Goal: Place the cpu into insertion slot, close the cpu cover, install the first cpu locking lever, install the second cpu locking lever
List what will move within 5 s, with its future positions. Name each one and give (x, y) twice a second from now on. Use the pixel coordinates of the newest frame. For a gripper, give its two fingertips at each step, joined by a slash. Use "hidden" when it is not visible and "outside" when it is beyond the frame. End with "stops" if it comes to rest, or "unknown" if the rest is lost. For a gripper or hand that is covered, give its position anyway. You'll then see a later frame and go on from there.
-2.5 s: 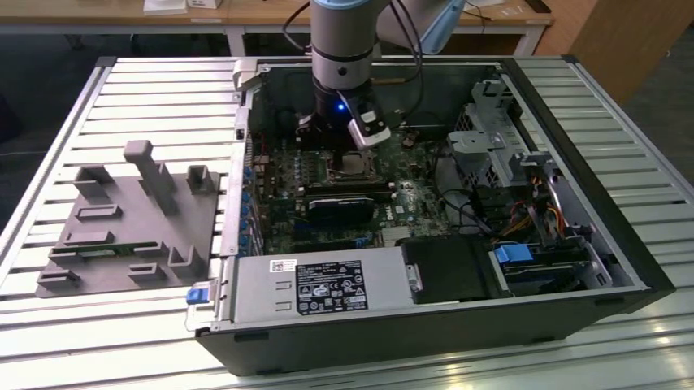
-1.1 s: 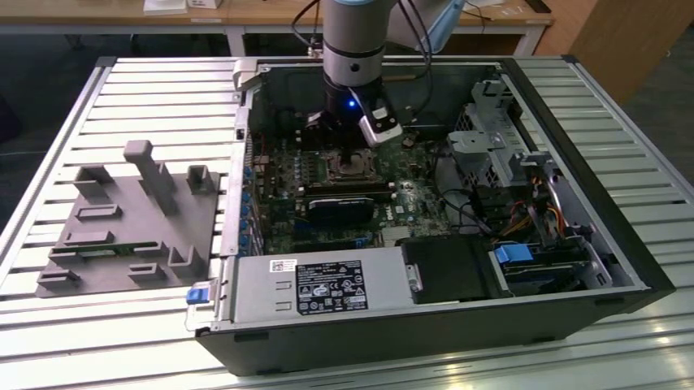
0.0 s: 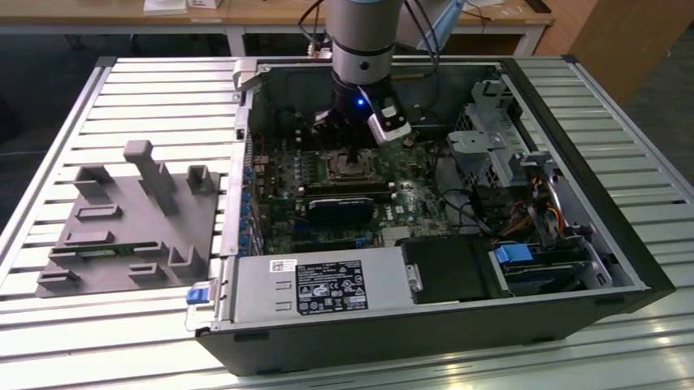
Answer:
gripper: (352, 164)/(351, 164) (352, 160)/(352, 159) (353, 156)/(352, 156) (353, 155)/(352, 155) (353, 154)/(352, 154) (352, 154)/(352, 154) (351, 154)/(351, 154) (347, 154)/(346, 154) (342, 154)/(341, 154) (336, 155)/(336, 155) (330, 155)/(330, 155)

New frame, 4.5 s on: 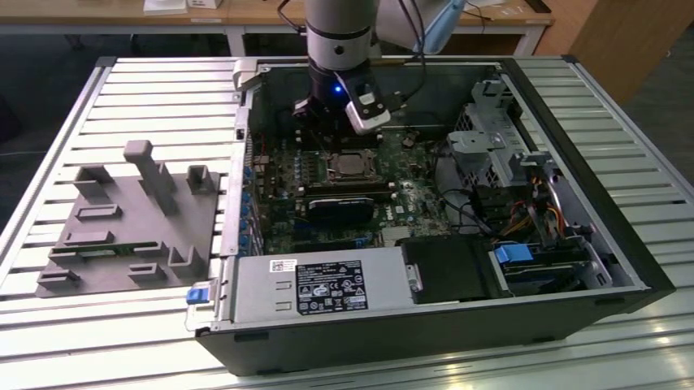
gripper: (336, 155)/(336, 155) (330, 155)/(330, 155) (324, 155)/(323, 155) (318, 155)/(318, 155) (314, 155)/(314, 155) (313, 154)/(313, 154) (310, 152)/(309, 152) (307, 148)/(307, 148) (306, 144)/(305, 144) stops

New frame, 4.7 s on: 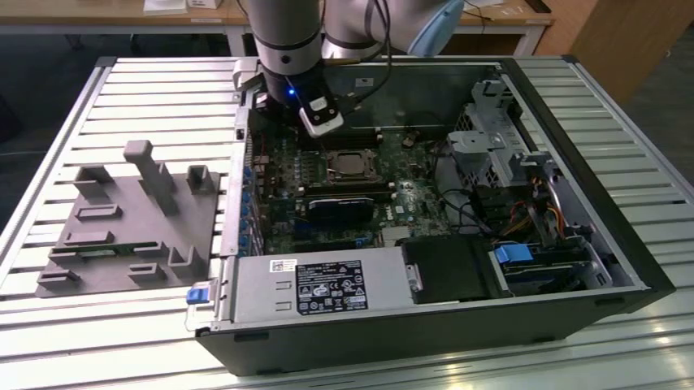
metal CPU locking lever: (318, 141) (320, 139) (325, 138) (331, 136) (335, 138) (340, 140) stops
gripper: (306, 141)/(305, 141) (307, 141)/(307, 141) (314, 141)/(314, 141) (324, 140)/(324, 140) (332, 140)/(332, 140) (333, 140)/(332, 140) (334, 140)/(334, 140) (340, 140)/(340, 140) (346, 140)/(346, 140) (349, 140)/(349, 140) (351, 143)/(351, 143)

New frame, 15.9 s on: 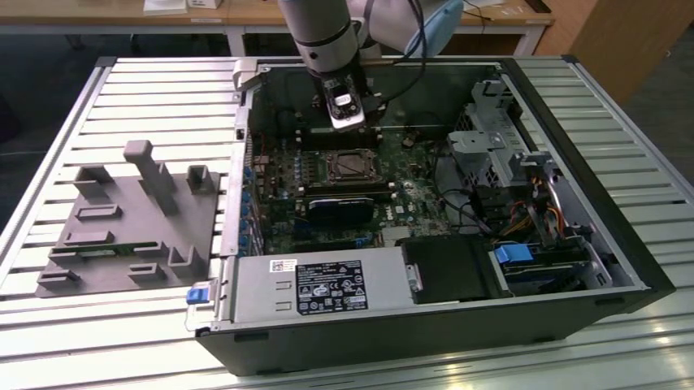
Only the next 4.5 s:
gripper: (358, 142)/(358, 142) (357, 143)/(357, 143) (354, 148)/(354, 148) (350, 151)/(350, 151) (347, 153)/(346, 153) (346, 158)/(346, 158) (347, 162)/(346, 162) stops

